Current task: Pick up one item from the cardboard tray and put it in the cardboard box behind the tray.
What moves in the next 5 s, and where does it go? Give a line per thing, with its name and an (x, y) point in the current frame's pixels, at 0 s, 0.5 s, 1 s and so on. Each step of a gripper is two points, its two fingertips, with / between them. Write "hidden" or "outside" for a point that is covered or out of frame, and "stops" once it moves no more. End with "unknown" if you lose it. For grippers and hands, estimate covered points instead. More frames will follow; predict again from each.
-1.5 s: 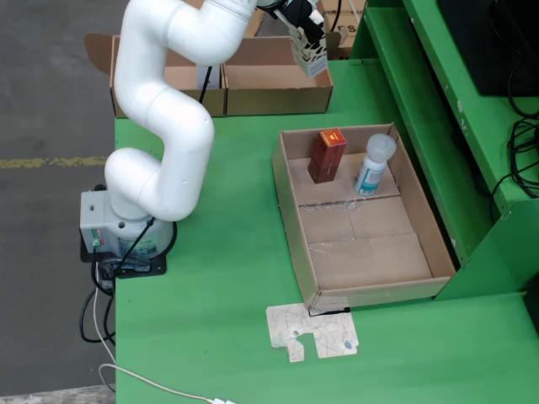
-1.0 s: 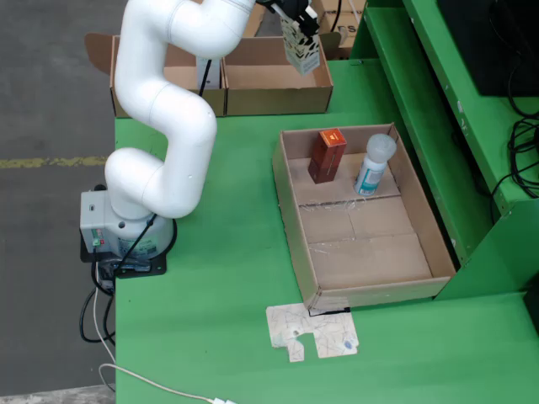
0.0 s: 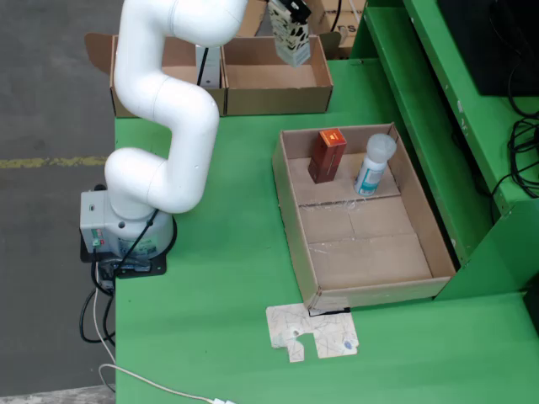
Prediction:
leaf-patterned carton: (290, 34) (293, 34) (296, 35) (327, 25) (356, 19) (330, 0) hidden hidden (235, 20) (222, 15) (227, 15)
black robot gripper: (280, 13)/(301, 20) (283, 13)/(304, 19) (286, 13)/(307, 19) (311, 5)/(331, 9) (335, 0)/(355, 1) outside outside outside (232, 2)/(253, 10) (225, 1)/(246, 9) (229, 1)/(250, 9)

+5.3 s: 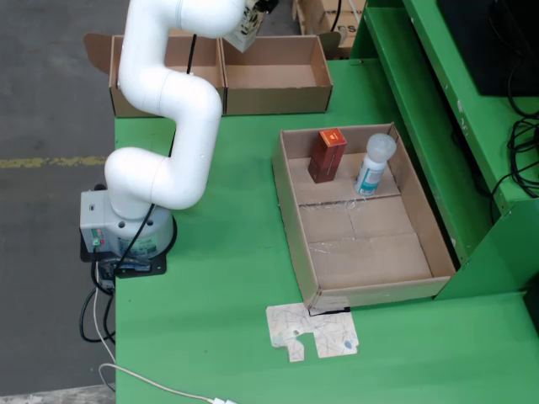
leaf-patterned carton: (245, 21) (266, 26) (281, 24) (288, 33) (296, 32) (303, 32) (306, 30) (303, 27) (294, 28) (276, 28) (256, 36)
black robot gripper: (242, 3)/(262, 10) (259, 5)/(280, 13) (273, 2)/(293, 8) (279, 10)/(300, 16) (285, 10)/(306, 15) (291, 9)/(312, 15) (294, 8)/(315, 13) (291, 5)/(312, 11) (283, 7)/(304, 13) (269, 8)/(290, 16) (253, 16)/(273, 25)

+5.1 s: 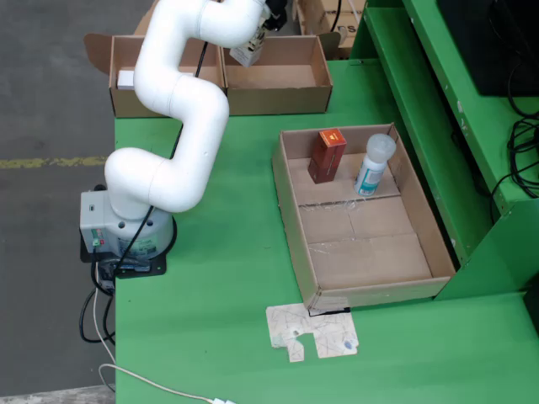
leaf-patterned carton: (252, 38) (239, 43) (242, 45) (244, 46) (246, 47) (251, 51) (254, 54) (259, 56) (275, 56) (289, 56) (309, 51)
black robot gripper: (249, 19)/(269, 28) (243, 24)/(263, 34) (244, 26)/(264, 35) (245, 27)/(265, 36) (247, 28)/(267, 37) (251, 31)/(271, 41) (253, 34)/(274, 43) (257, 35)/(277, 44) (270, 35)/(290, 44) (283, 35)/(303, 43) (297, 29)/(317, 35)

